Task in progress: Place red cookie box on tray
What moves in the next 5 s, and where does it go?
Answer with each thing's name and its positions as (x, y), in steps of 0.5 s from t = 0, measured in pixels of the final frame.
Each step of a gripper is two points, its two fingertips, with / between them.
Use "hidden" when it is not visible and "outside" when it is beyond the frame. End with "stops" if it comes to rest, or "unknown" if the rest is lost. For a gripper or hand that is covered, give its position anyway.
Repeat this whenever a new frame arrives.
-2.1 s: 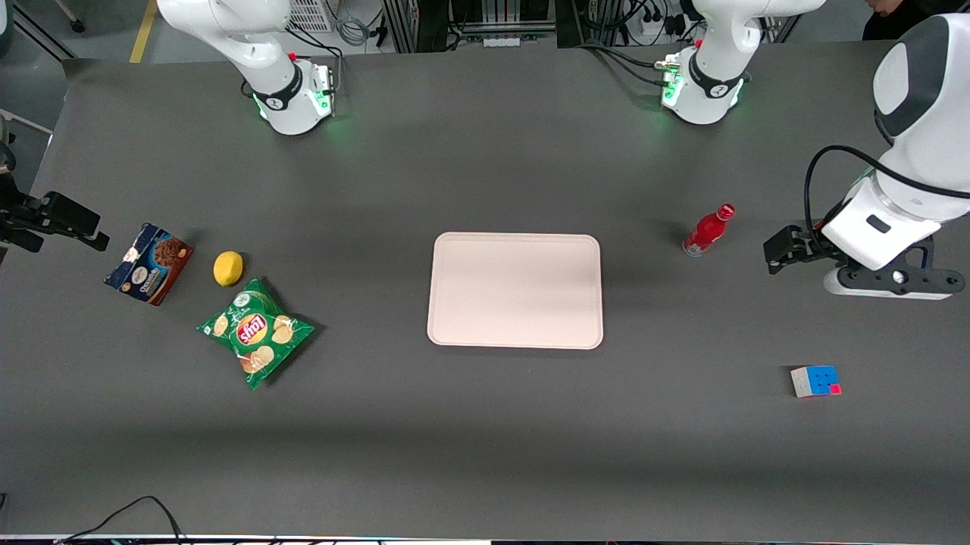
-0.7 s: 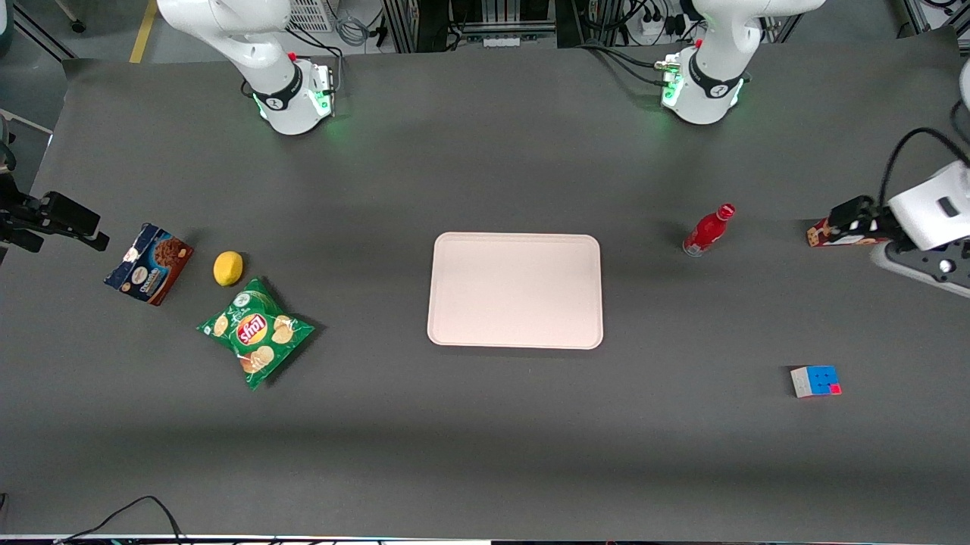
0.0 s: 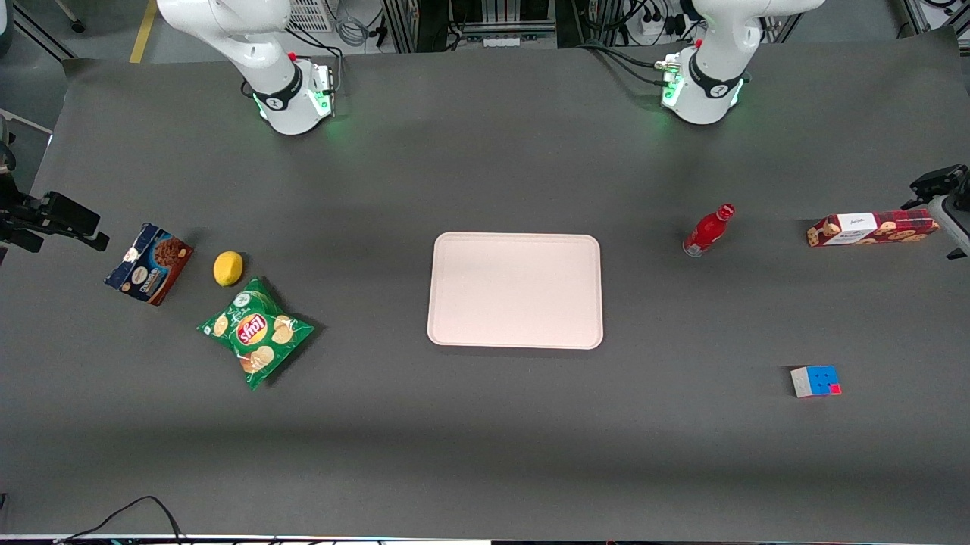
red cookie box: (875, 229) (875, 229) (875, 229) (875, 229) (875, 229) (875, 229) (875, 229) (875, 227) (875, 226) (883, 232) (937, 246)
gripper: (906, 207)/(948, 251) (930, 218)/(961, 265) (916, 201)/(931, 247) (919, 203)/(935, 245) (895, 197)/(909, 237) (882, 202)/(897, 239) (873, 204)/(887, 240) (871, 202)/(885, 237) (870, 215)/(876, 231) (877, 222)/(882, 237) (942, 237)/(951, 254)

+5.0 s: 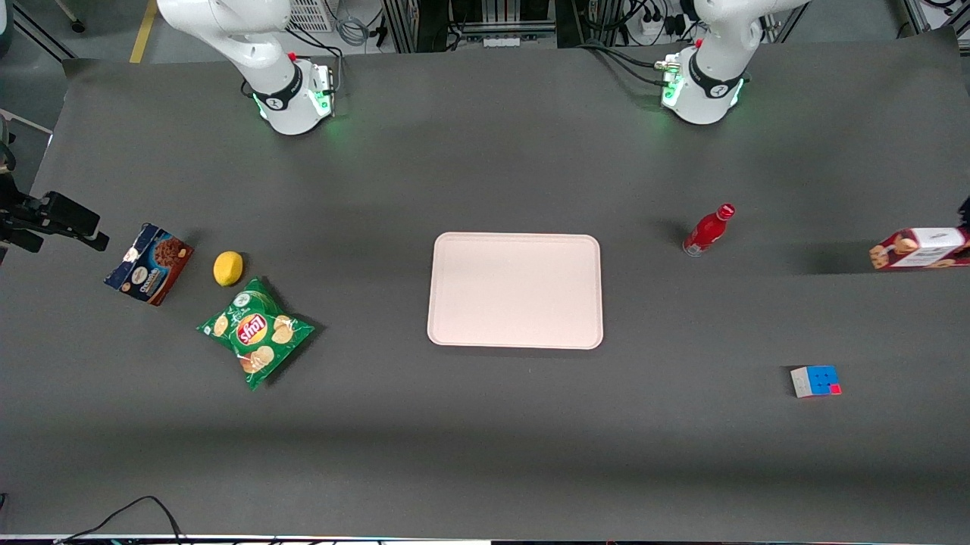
red cookie box: (941, 247) (967, 242) (941, 253) (872, 265) (740, 266) (637, 257) (611, 289) (589, 297) (584, 298) stops
gripper: (950, 237)/(958, 254) outside outside (870, 246)/(889, 265) (737, 240)/(758, 254) (628, 230)/(650, 236) (600, 279)/(620, 282) (578, 290)/(596, 291) (570, 295)/(587, 295) (569, 296)/(587, 296) (559, 295)/(600, 296)

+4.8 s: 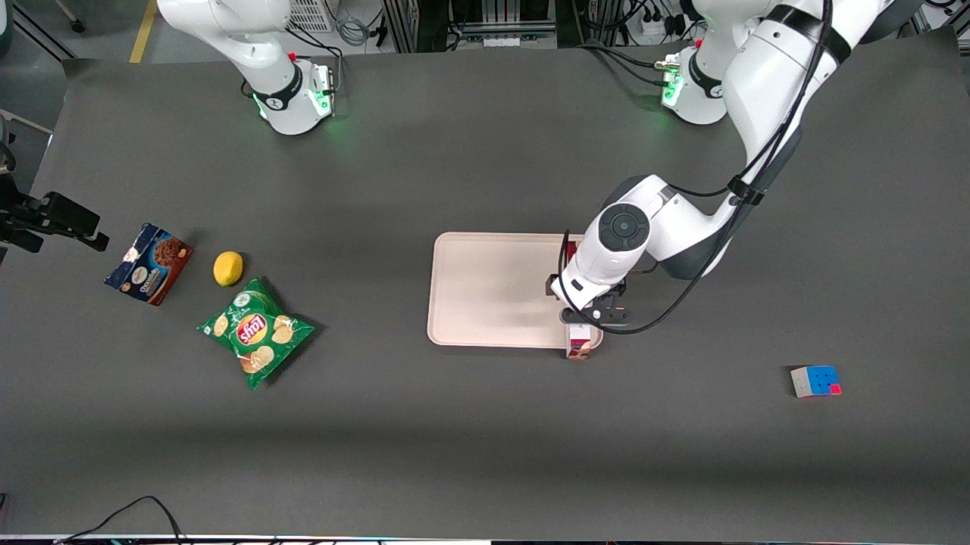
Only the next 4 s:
gripper: (560, 295)/(598, 296) (559, 295)/(600, 296) (582, 299)/(628, 301) (627, 297)/(679, 304) (714, 281)/(769, 289) (769, 224)/(832, 225) (792, 205)/(861, 205) (779, 252)/(841, 254) (767, 256)/(829, 259)

